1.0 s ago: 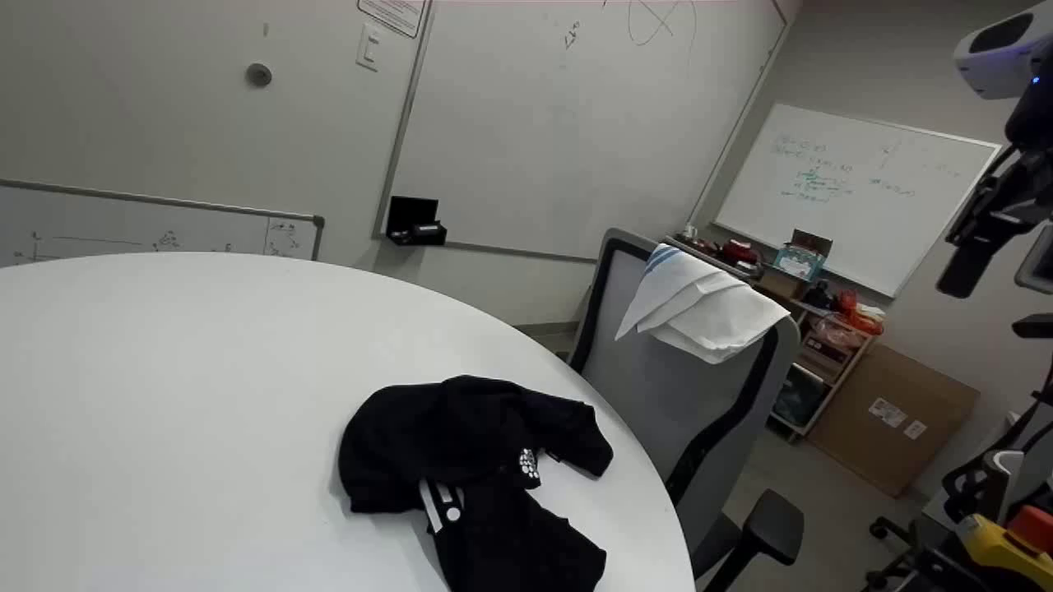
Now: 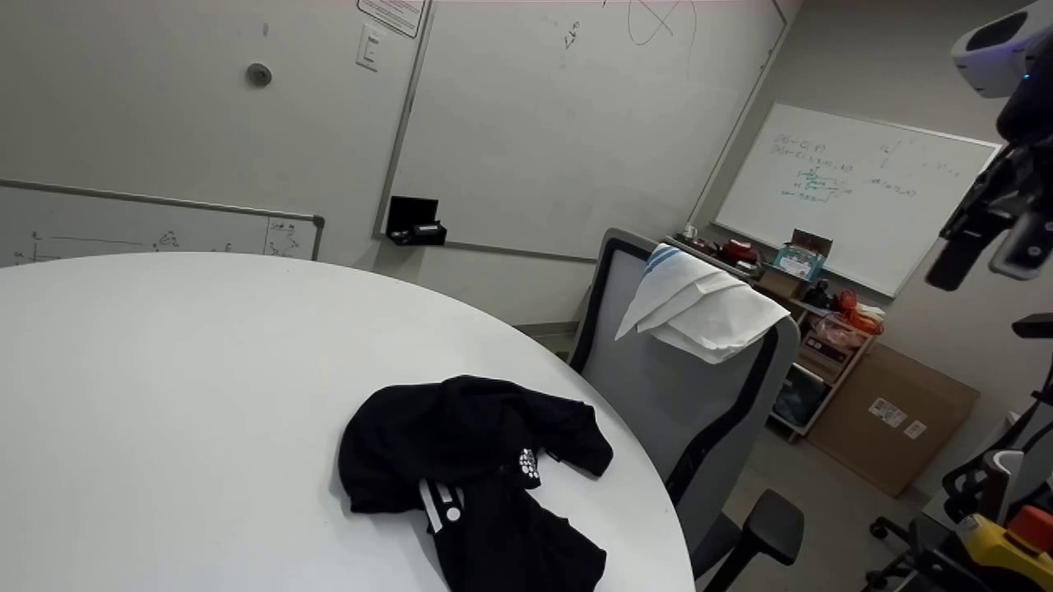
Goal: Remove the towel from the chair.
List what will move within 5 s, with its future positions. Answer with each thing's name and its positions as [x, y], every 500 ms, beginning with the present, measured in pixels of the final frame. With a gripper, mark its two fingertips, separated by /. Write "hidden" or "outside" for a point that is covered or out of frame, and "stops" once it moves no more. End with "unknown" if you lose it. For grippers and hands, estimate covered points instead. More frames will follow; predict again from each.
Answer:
gripper: [939, 288]/[1005, 279] [853, 260]/[859, 222] [791, 275]/[765, 230] [796, 269]/[764, 217] [835, 243]/[803, 196] [859, 296]/[818, 254] [818, 381]/[767, 342] [761, 346]/[717, 306] [754, 324]/[712, 283] [770, 330]/[731, 296] [761, 327]/[747, 316]

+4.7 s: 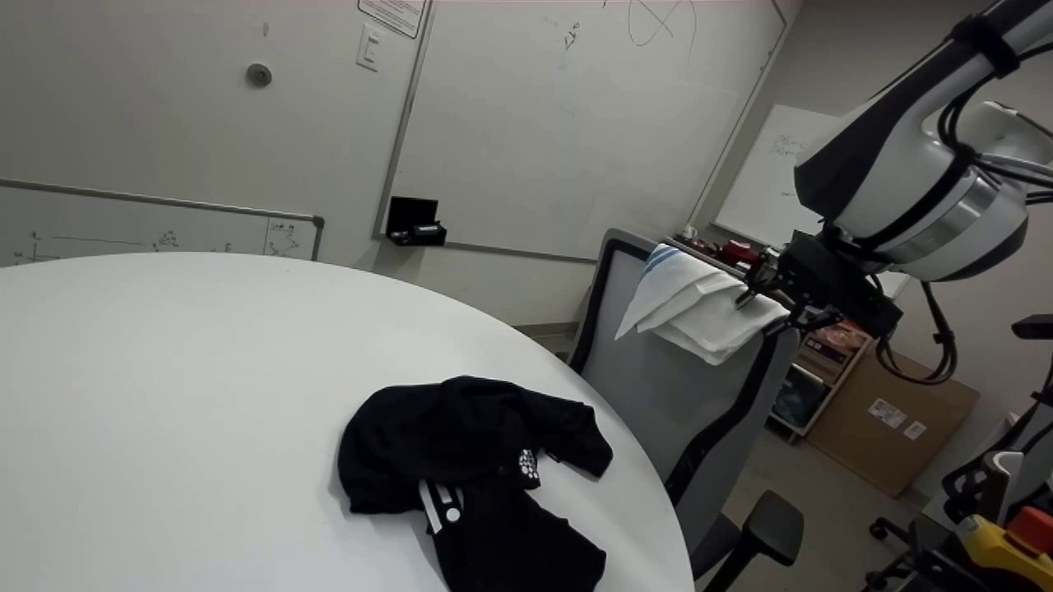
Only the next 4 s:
white towel with blue stripes: [696, 304] [693, 304] [691, 298] [707, 257] [735, 196] [701, 170] [664, 273] [654, 347] [641, 386]
gripper: [768, 331]/[741, 307] [754, 321]/[752, 319] [754, 304]/[753, 303] [752, 229]/[752, 227] [763, 87]/[763, 85] [760, 10]/[760, 7] [713, 122]/[712, 119] [703, 230]/[702, 228] [697, 272]/[695, 268]

